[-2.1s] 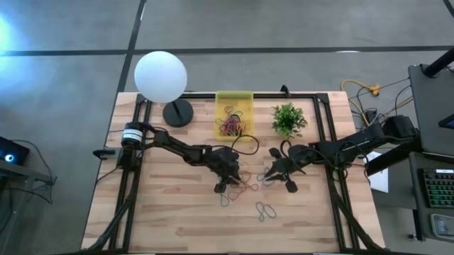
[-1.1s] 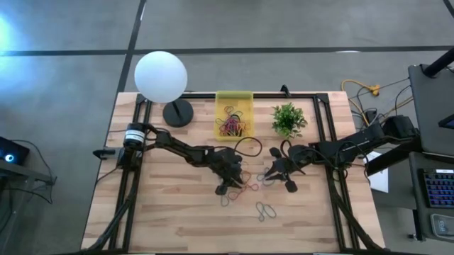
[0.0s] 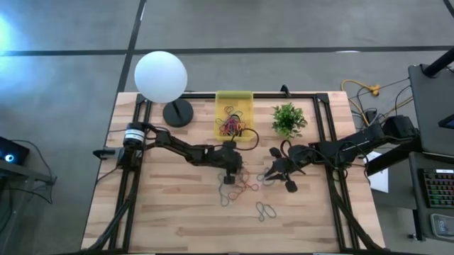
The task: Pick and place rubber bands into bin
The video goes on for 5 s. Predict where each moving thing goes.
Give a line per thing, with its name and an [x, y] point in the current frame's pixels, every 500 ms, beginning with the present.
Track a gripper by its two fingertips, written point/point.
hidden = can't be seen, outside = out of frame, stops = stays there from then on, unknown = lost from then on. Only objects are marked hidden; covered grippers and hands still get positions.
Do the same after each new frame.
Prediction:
orange rubber band: [248, 183] [248, 181] [246, 178] [246, 178] [246, 178] [246, 178] [246, 178] [246, 176] [247, 170] [247, 166] [249, 161]
yellow rubber band: [243, 172] [243, 172] [242, 171] [242, 171] [242, 171] [242, 171] [242, 171] [244, 170] [246, 167] [248, 164] [248, 161]
robot's left gripper: [243, 163]/[243, 166] [246, 160]/[246, 163] [247, 149]/[248, 152] [245, 165]/[245, 168] [245, 164]/[245, 167] [246, 164]/[246, 168] [247, 165]/[247, 166] [250, 161]/[250, 161] [253, 157]/[253, 157] stops

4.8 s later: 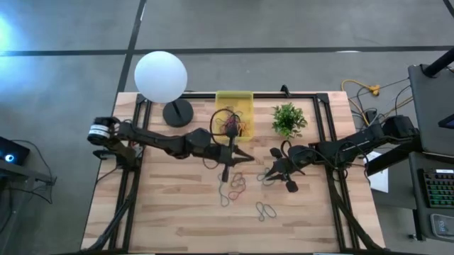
orange rubber band: [249, 162] [248, 160] [245, 169] [247, 174] [250, 181] [253, 185] [253, 185] [253, 185] [253, 185] [250, 180] [246, 175]
yellow rubber band: [249, 162] [247, 158] [245, 169] [247, 167] [247, 173] [246, 176] [244, 171] [243, 170] [243, 170] [238, 168] [234, 167]
robot's left gripper: [254, 157]/[254, 157] [248, 146]/[248, 146] [251, 162]/[251, 162] [250, 159]/[250, 159] [248, 173]/[248, 173] [248, 171]/[248, 171] [244, 174]/[244, 174] [242, 175]/[242, 175] [242, 175]/[242, 175] [241, 175]/[241, 175] [220, 166]/[220, 166]
robot's right gripper: [266, 180]/[265, 178] [266, 179]/[265, 177] [266, 179]/[265, 177] [266, 179]/[265, 177] [263, 175]/[263, 172] [259, 178]/[257, 173] [252, 184]/[251, 179] [250, 180]/[249, 176] [248, 180]/[247, 177] [246, 177]/[246, 177] [246, 169]/[246, 169]

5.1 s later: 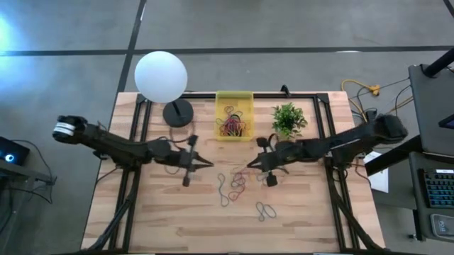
orange rubber band: [245, 174] [260, 162] [255, 181] [246, 198] [248, 205] stops
robot's left gripper: [215, 164]/[215, 164] [204, 161]/[204, 161] [210, 156]/[210, 156] [218, 158]/[218, 158] stops
robot's right gripper: [247, 166]/[247, 166] [262, 155]/[262, 155] [256, 175]/[256, 175] [253, 162]/[253, 162] [259, 168]/[259, 167] [269, 180]/[266, 173] [265, 182]/[263, 175] [265, 179]/[264, 176] [264, 177]/[264, 177] [252, 160]/[252, 160] [237, 127]/[237, 127]

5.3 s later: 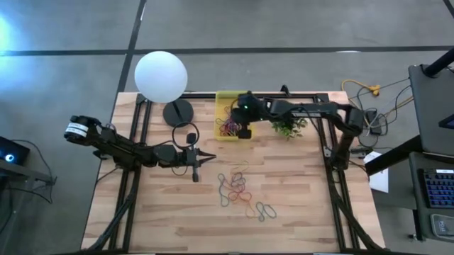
robot's right gripper: [233, 119]/[233, 119] [232, 123]/[232, 119] [257, 154]/[255, 148] [264, 185]/[261, 179] [248, 183]/[246, 177] [247, 174]/[245, 169] [246, 171]/[244, 168] [244, 171]/[243, 168] [244, 173]/[243, 170] [245, 173]/[245, 173] [243, 168]/[243, 168]

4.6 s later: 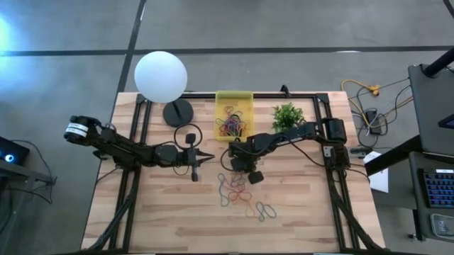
yellow rubber band: [240, 168] [240, 168] [242, 165] [244, 157] [241, 137] [238, 123] [236, 124] stops
robot's left gripper: [215, 156]/[215, 156] [215, 156]/[215, 156] [215, 156]/[215, 156] [215, 156]/[215, 156] [215, 156]/[215, 156] [215, 156]/[215, 156] [215, 156]/[215, 156] [215, 156]/[215, 156] [215, 156]/[215, 156] [217, 169]/[217, 169] [225, 177]/[225, 177]
robot's right gripper: [245, 173]/[245, 173] [243, 167]/[243, 167] [242, 160]/[242, 160] [242, 147]/[242, 147] [240, 126]/[240, 126] [239, 109]/[239, 109] [238, 105]/[238, 105] [237, 108]/[237, 108] [236, 118]/[236, 113] [246, 155]/[244, 150] [256, 176]/[254, 173]

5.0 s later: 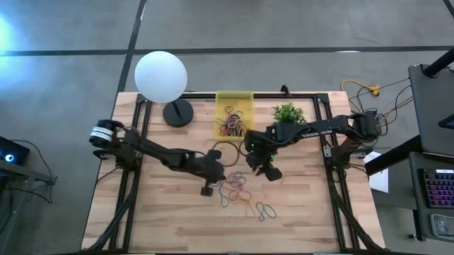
orange rubber band: [248, 205] [248, 205] [248, 205] [248, 205] [248, 205] [248, 205] [248, 205] [246, 197] [246, 194] stops
robot's left gripper: [225, 177]/[225, 177] [227, 179]/[227, 179] [227, 179]/[227, 182] [228, 178]/[227, 182] [227, 178]/[226, 182] [225, 180]/[225, 180] [231, 175]/[231, 175] [237, 166]/[237, 166] [235, 182]/[235, 182] [229, 172]/[229, 172] [239, 166]/[239, 166]
robot's right gripper: [256, 176]/[254, 173] [271, 172]/[269, 169] [284, 167]/[282, 163] stops

